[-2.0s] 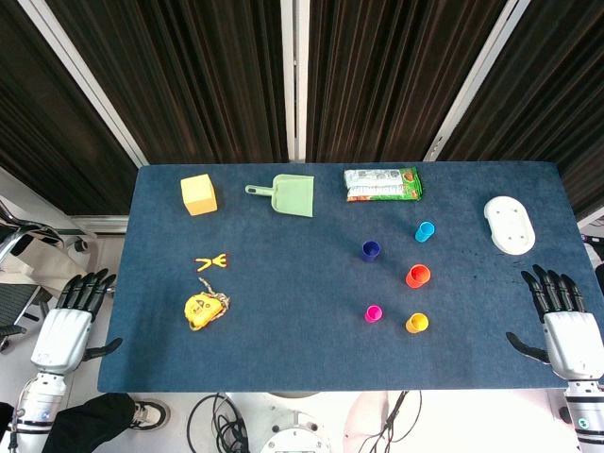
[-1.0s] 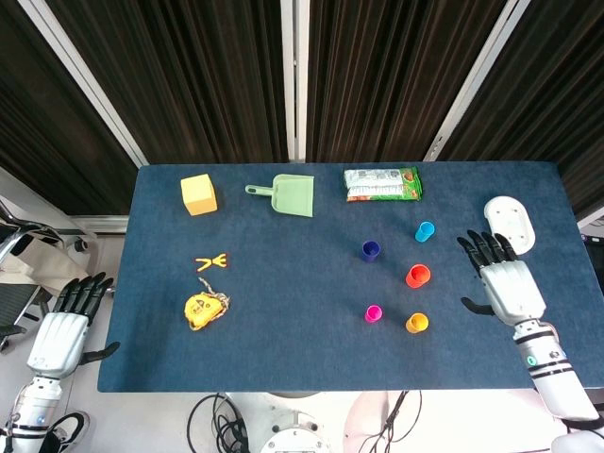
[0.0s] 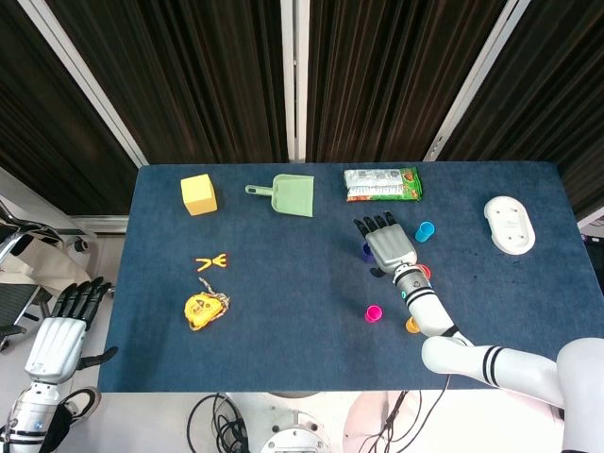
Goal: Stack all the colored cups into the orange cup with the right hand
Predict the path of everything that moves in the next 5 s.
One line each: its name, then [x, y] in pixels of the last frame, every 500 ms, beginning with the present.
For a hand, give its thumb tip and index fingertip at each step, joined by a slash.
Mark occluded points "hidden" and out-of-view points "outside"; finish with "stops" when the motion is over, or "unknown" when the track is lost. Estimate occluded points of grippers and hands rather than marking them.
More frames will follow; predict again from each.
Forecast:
dark blue cup: [370, 251] [370, 251] [372, 250] [377, 247] [427, 262] [425, 270] [420, 274] stops
right robot hand: [371, 270]/[355, 221] [368, 267]/[356, 228] [369, 260]/[362, 234] [373, 257]/[367, 231] [427, 272]/[420, 244] [424, 279]/[416, 251] [422, 281]/[411, 251] [431, 266]/[422, 233] [445, 307]/[431, 274] [443, 332]/[426, 299] [430, 336]/[414, 307]

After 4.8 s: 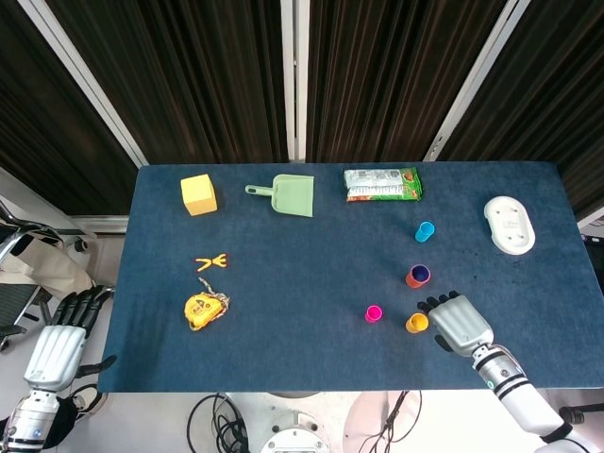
yellow cup: [416, 323] [416, 323] [420, 299] [421, 277] stops
light blue cup: [425, 231] [425, 231] [425, 231] [425, 231] [425, 231] [425, 231] [425, 231] [425, 231] [424, 233] [419, 231] [424, 250]
right robot hand: [436, 336]/[418, 306] [421, 337]/[408, 310] [424, 309]/[414, 285] [423, 286]/[417, 262] [424, 280]/[418, 255] [428, 279]/[418, 235] [445, 253]/[437, 203] [431, 247]/[425, 207] [424, 245]/[421, 218] [420, 242]/[416, 215] [425, 259]/[420, 232]

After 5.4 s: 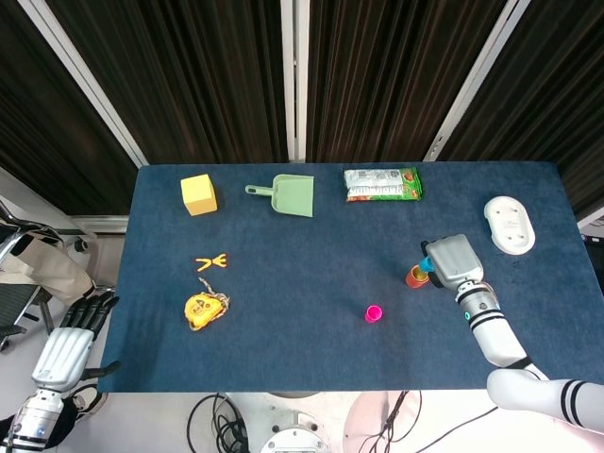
pink cup: [373, 313] [373, 313] [373, 313] [373, 313] [373, 313] [373, 313] [372, 314] [375, 307] [394, 287] [418, 267] [421, 269]
right robot hand: [429, 274]/[423, 246] [426, 278]/[417, 250] [420, 281]/[411, 251] [401, 298]/[386, 266] [381, 324]/[360, 290] [376, 328]/[356, 296] [373, 325]/[356, 297] [376, 316]/[361, 290] [394, 295]/[383, 268] [418, 276]/[411, 247] [420, 277]/[413, 249]

